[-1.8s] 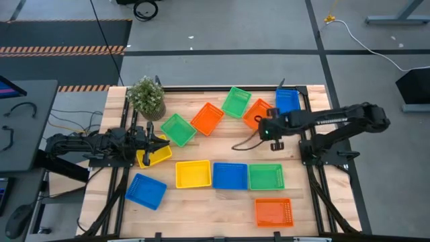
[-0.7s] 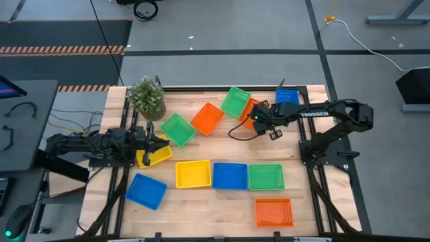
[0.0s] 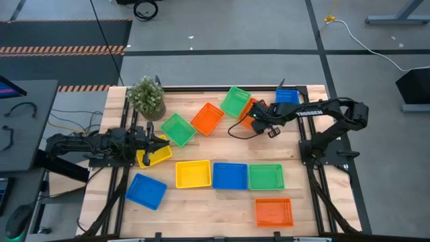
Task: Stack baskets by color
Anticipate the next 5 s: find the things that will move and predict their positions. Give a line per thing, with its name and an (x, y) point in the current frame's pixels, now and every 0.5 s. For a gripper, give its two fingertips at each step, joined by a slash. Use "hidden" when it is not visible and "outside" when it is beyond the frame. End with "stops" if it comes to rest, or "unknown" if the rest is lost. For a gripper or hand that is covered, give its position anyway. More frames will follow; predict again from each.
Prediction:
orange basket: (255, 114) (255, 114) (262, 174) (274, 200) (277, 210) (275, 211) stops
robot's right gripper: (262, 121)/(261, 118) (258, 126)/(258, 125) (265, 188)/(265, 188) (280, 226)/(280, 226) (278, 226)/(278, 225) (277, 227)/(277, 224) (276, 232)/(275, 225) (257, 211)/(256, 209) (240, 168)/(241, 168) (263, 110)/(265, 108) (273, 103)/(280, 101)

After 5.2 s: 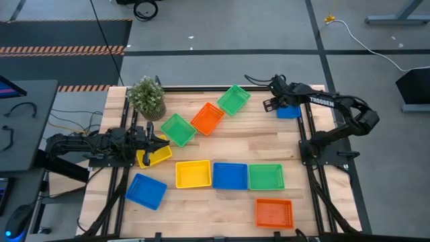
blue basket: (288, 103) (284, 106) (270, 114) (244, 151) (229, 173) (229, 175) stops
robot's right gripper: (275, 104)/(281, 102) (275, 108)/(278, 107) (268, 126)/(268, 125) (239, 172)/(239, 172) (234, 185)/(234, 185) (232, 187)/(233, 187) (233, 190)/(233, 187) (236, 189)/(234, 181) (226, 165)/(227, 159) (225, 129)/(226, 124) (239, 113)/(238, 106)

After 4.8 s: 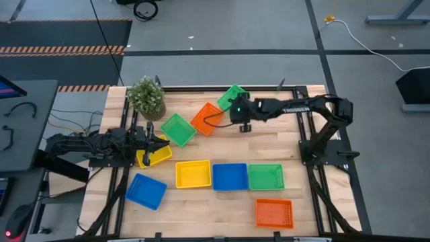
orange basket: (274, 213) (274, 213) (274, 213) (274, 213) (275, 215) (275, 217) (276, 220) (276, 220) (278, 225) stops
orange basket: (274, 213) (274, 213) (274, 213) (274, 213) (275, 215) (275, 217) (276, 220) (276, 220) (278, 225) stops
green basket: (234, 100) (234, 101) (245, 101) (255, 144) (263, 163) (270, 176) (277, 188) (279, 190) (274, 179) (277, 184) (274, 180)
green basket: (266, 177) (266, 177) (266, 177) (266, 177) (270, 182) (275, 188) (280, 194) stops
robot's right gripper: (237, 115)/(236, 108) (239, 115)/(238, 110) (239, 114)/(239, 113) (250, 152)/(250, 152) (263, 188)/(263, 187) (266, 185)/(266, 185) (273, 201)/(273, 201) (275, 202)/(275, 202) (270, 191)/(270, 190) (275, 196)/(274, 194) (269, 188)/(268, 184)

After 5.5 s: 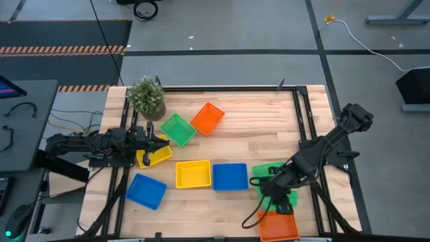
green basket: (271, 177) (271, 176) (269, 170) (263, 143) (263, 135) (264, 132) (263, 137) (264, 144) (267, 152) (269, 159) (269, 159)
green basket: (278, 195) (279, 194) (277, 188) (265, 159) (263, 147) (263, 138) (263, 139) (264, 145) (267, 152) (269, 159) (269, 159)
robot's right gripper: (273, 205)/(271, 196) (275, 204)/(273, 195) (275, 204)/(275, 204) (264, 180)/(264, 179) (255, 141)/(255, 141) (257, 141)/(257, 141) (252, 143)/(253, 142) (259, 157)/(259, 156) (265, 171)/(265, 165) (269, 212)/(268, 202) (271, 215)/(271, 205)

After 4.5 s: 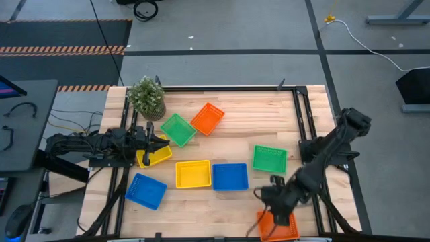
orange basket: (278, 225) (278, 223) (276, 208) (268, 186) (269, 186) (269, 183) (270, 179) (273, 173) stops
orange basket: (278, 225) (278, 223) (276, 208) (268, 186) (269, 186) (269, 183) (270, 179) (273, 173) stops
green basket: (269, 159) (269, 159) (269, 159) (270, 159) (270, 156) (270, 155) (271, 154) (272, 149) stops
green basket: (269, 159) (269, 159) (269, 159) (270, 159) (270, 156) (270, 155) (271, 154) (272, 149) stops
robot's right gripper: (269, 212)/(268, 202) (271, 215)/(271, 205) (272, 192)/(272, 191) (262, 175)/(262, 173) (266, 177)/(266, 169) (262, 215)/(262, 211) (264, 195)/(264, 195) (268, 188)/(268, 188) (252, 197)/(252, 196) (216, 160)/(216, 158) (215, 133)/(212, 126)

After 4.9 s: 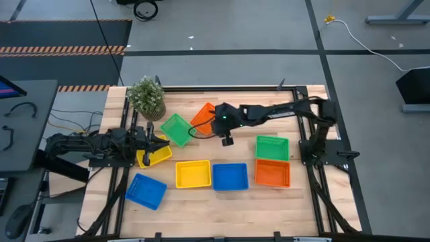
orange basket: (273, 173) (273, 173) (273, 173) (273, 173) (272, 175) (269, 182) (267, 186) stops
orange basket: (273, 173) (273, 173) (273, 173) (273, 173) (272, 175) (269, 182) (267, 186) stops
orange basket: (208, 119) (212, 121) (222, 128) (256, 152) (272, 165) (272, 172) (269, 177) (268, 181) (267, 185) stops
robot's right gripper: (213, 133)/(211, 127) (217, 128)/(215, 123) (222, 137)/(222, 136) (259, 170)/(259, 170) (277, 178)/(277, 178) (273, 187)/(273, 186) (268, 194)/(268, 193) (265, 202)/(265, 201) (269, 201)/(269, 201) (272, 202)/(273, 195) (261, 204)/(262, 193)

